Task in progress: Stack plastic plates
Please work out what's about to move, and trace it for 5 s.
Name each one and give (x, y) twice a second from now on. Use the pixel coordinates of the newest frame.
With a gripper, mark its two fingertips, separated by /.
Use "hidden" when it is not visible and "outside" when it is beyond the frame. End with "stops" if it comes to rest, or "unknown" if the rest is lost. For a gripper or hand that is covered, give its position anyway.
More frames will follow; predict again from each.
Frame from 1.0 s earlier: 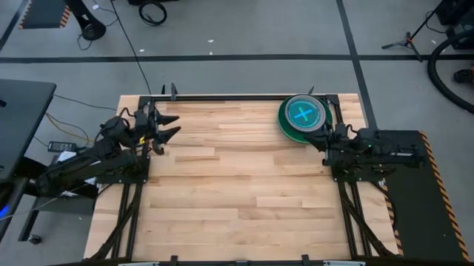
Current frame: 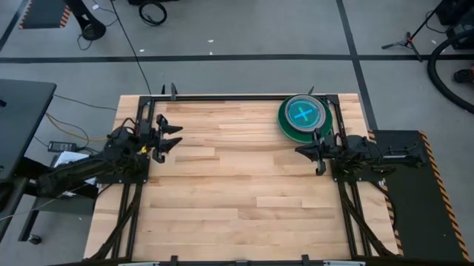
robot's left gripper: (183, 128)/(183, 138) (182, 122)/(182, 132) (179, 123)/(180, 130) (178, 126)/(178, 126) (186, 143)/(186, 143) (188, 149)/(188, 149) (185, 159)/(185, 160) stops

